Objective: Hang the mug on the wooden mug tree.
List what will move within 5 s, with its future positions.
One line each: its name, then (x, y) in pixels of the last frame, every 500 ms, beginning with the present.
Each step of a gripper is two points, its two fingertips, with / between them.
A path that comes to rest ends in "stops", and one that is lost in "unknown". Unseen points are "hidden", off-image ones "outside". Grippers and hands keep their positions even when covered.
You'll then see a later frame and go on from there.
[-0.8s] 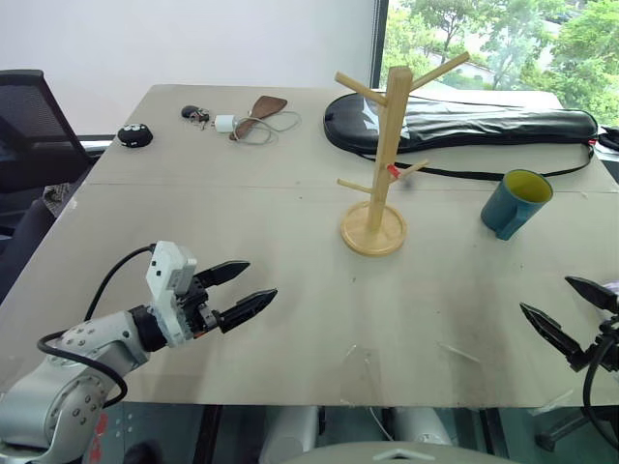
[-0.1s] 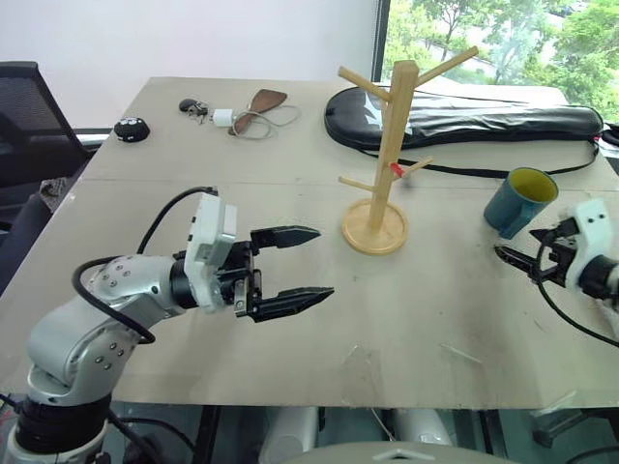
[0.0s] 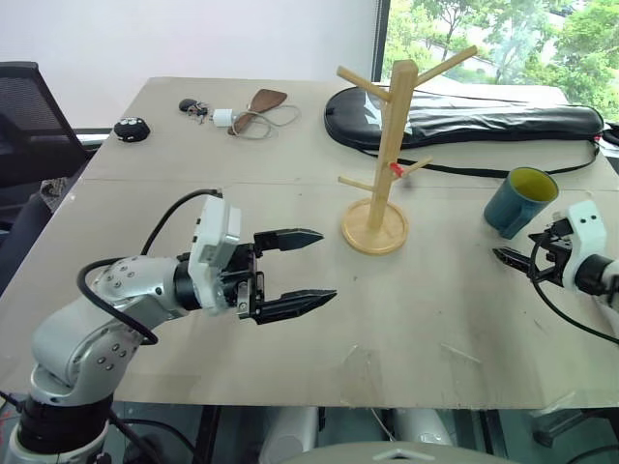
teal mug with yellow interior: (518, 201) (518, 201) (516, 203) (512, 204) (484, 191) (454, 178) (428, 168) (412, 169) (411, 169) (408, 183) (408, 196)
left gripper: (324, 237)/(338, 292) (320, 243)/(336, 298) (315, 247)/(331, 302) (308, 251)/(324, 305) (305, 254)/(322, 308) (302, 257)/(320, 311) (300, 260)/(319, 314) (299, 261)/(317, 313) (300, 263)/(319, 315) (299, 265)/(319, 315) (296, 258)/(319, 303)
right gripper: (528, 236)/(492, 249) (512, 231)/(485, 243) (506, 221)/(483, 234) (504, 209)/(481, 225) (475, 198)/(451, 216) (444, 189)/(420, 207) (416, 179)/(393, 197) (400, 177)/(377, 192) (401, 175)/(379, 191) (403, 181)/(382, 200) (448, 212)/(420, 244)

